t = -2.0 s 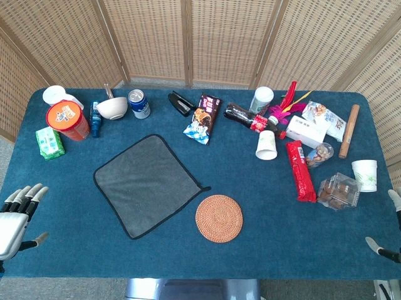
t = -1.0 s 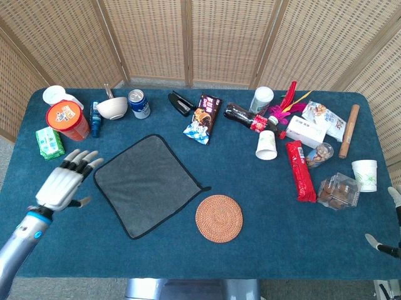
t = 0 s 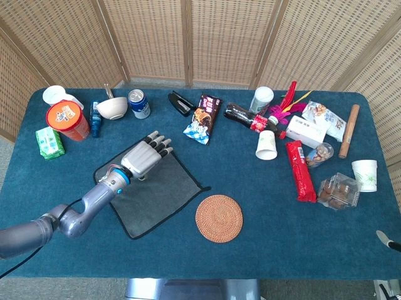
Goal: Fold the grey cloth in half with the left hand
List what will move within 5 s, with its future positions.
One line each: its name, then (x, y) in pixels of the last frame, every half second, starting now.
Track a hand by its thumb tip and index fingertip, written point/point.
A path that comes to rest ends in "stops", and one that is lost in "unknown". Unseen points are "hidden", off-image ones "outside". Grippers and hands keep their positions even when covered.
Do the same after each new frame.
left robot hand: (144, 178)/(172, 149) (158, 174)/(182, 152) (166, 169)/(185, 153) (171, 166)/(187, 153) (173, 165)/(186, 155) (174, 164)/(185, 156) (175, 163)/(184, 155) (175, 163)/(184, 156) (174, 163)/(185, 154) (171, 163)/(187, 150) (173, 165)/(188, 154)

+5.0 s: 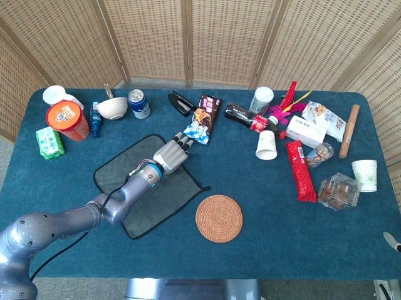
grey cloth with blue underside: (148, 186) (148, 186) (148, 186) (148, 186) (147, 186) (145, 186) (139, 189) (136, 191) (133, 193) (130, 194) (130, 194)
left robot hand: (173, 165)/(188, 154) (174, 165)/(182, 157) (175, 164)/(182, 157) (175, 163)/(182, 157) (174, 164)/(180, 157) (161, 169)/(168, 163) (145, 178)/(154, 171) (139, 183)/(147, 176) (129, 189)/(138, 181) (119, 194)/(127, 186) (116, 196)/(126, 189)
right robot hand: (383, 232)/(400, 188) (383, 232)/(400, 188) (383, 233)/(400, 188) (383, 233)/(400, 188) (382, 233)/(400, 188) (380, 234)/(400, 189) (378, 235)/(400, 189) (377, 236)/(400, 189) (377, 236)/(400, 189) stops

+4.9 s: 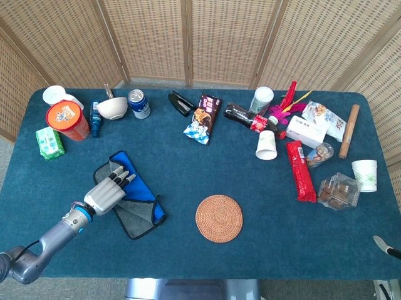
left robot hand: (117, 196)/(125, 188) (115, 199)/(127, 191) (109, 201)/(121, 193) (106, 202)/(118, 192) (110, 206)/(125, 190) (121, 214)/(140, 195) (128, 224)/(146, 208) (118, 229)/(133, 216) (115, 224)/(131, 210) (99, 216)/(115, 186) (76, 214)/(86, 171)

